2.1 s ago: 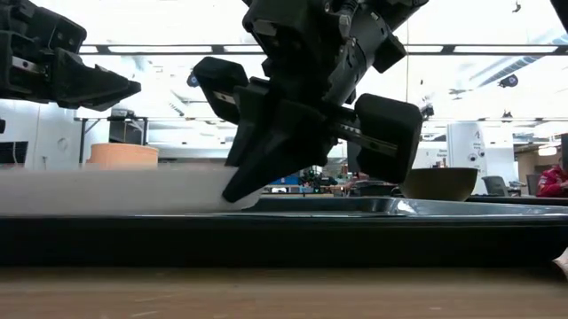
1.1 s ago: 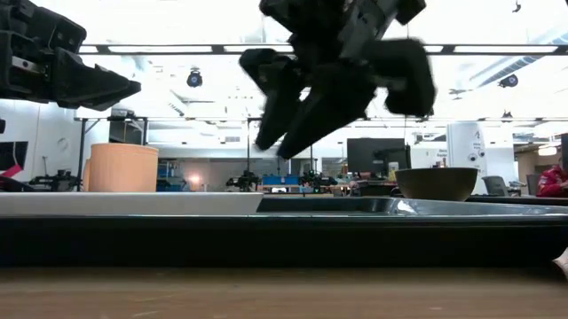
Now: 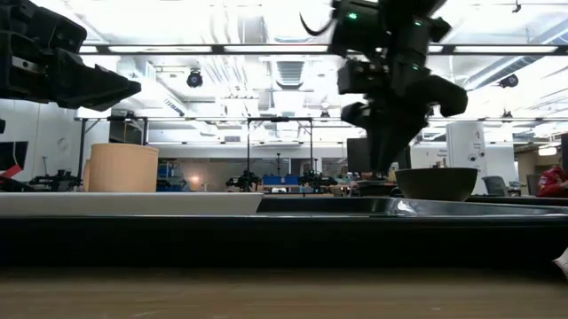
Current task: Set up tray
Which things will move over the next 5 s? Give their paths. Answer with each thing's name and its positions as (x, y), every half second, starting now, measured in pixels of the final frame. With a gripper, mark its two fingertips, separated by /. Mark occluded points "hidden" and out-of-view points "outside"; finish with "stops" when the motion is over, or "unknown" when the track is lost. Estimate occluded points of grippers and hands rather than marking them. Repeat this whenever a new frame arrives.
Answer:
dark green bowl: (437, 184) (437, 184) (437, 184) (437, 184) (435, 184) (424, 178) (390, 152) (349, 132) (277, 136) (205, 140) (148, 144)
robot's right gripper: (381, 170)/(375, 169) (412, 149)/(410, 148) (421, 150)/(421, 149) (421, 170)/(421, 169) (429, 187)/(429, 187) (420, 181)/(420, 181) (394, 154)/(394, 154) (364, 129)/(364, 129) (295, 116)/(295, 116) (221, 142)/(221, 142) (179, 151)/(179, 151)

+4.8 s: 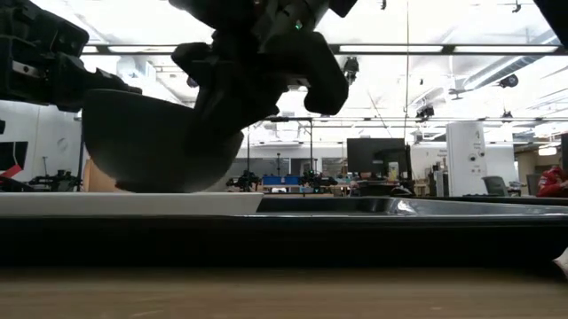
dark green bowl: (162, 143) (129, 147) (118, 148) (116, 149) (108, 153) (114, 158) stops
robot's right gripper: (189, 151)/(189, 151) (164, 148)/(164, 148) (159, 167)/(159, 167) (158, 167)/(158, 167) (164, 171)/(157, 166) (166, 171)/(156, 162) (160, 163)/(148, 151) (176, 127)/(163, 119) (208, 125)/(193, 121) (293, 135)/(277, 136) (429, 69)/(406, 90)

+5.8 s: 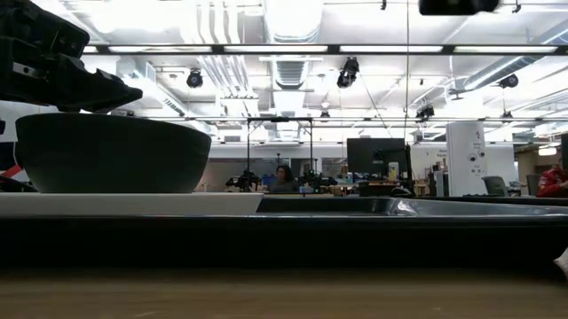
grey cloth napkin: (564, 262) (564, 262) (564, 262) (564, 262) (564, 262) (563, 255) (547, 164) (521, 125) (501, 138) (473, 163) (441, 163)
robot's right gripper: outside/(503, 5) outside outside outside outside outside outside outside (510, 68)/(510, 68) (436, 128)/(436, 128) (415, 130)/(415, 130)

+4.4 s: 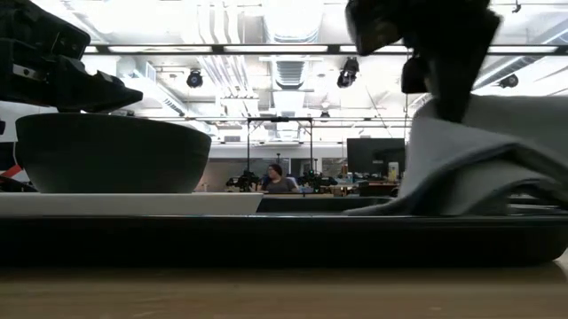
grey cloth napkin: (481, 163) (445, 163) (427, 166) (419, 178) (420, 188) (433, 174) (421, 178) (414, 180) (410, 180) (406, 180) (405, 180)
robot's right gripper: (453, 126)/(453, 126) (415, 128)/(415, 128) (366, 125)/(366, 126) (319, 159)/(319, 159) (353, 203)/(353, 203) (382, 147)/(383, 147) (402, 171)/(402, 171) (383, 177)/(383, 177) (372, 173)/(372, 173) (371, 173)/(389, 179) (368, 131)/(388, 140)

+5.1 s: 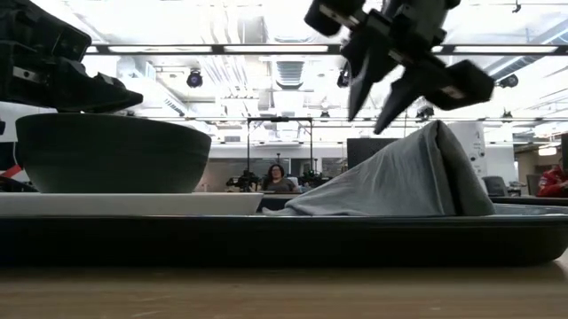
grey cloth napkin: (405, 180) (417, 186) (430, 192) (431, 199) (416, 206) (375, 207) (366, 207) (367, 207) (375, 208) (382, 208) (382, 208)
robot's right gripper: (352, 123)/(371, 134) (367, 122)/(382, 139) (477, 151)/(488, 160) (372, 147)/(378, 152) (399, 247)/(399, 242) (366, 221)/(374, 220) (323, 182)/(326, 181) (320, 207)/(323, 205) (334, 213)/(335, 211) (307, 200)/(308, 199) (313, 205)/(314, 204)

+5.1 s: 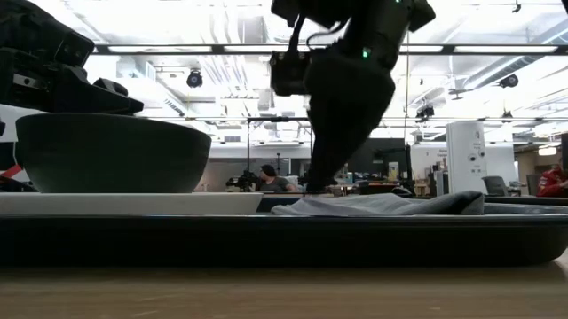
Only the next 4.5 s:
robot's right gripper: (311, 193)/(312, 193) (284, 135)/(285, 138) (253, 120)/(255, 123) (275, 88)/(268, 96) (339, 86)/(336, 91) (416, 36)/(409, 42) (440, 41)/(432, 47) (450, 40)/(443, 46) (453, 58)/(447, 63) (453, 80)/(448, 83)

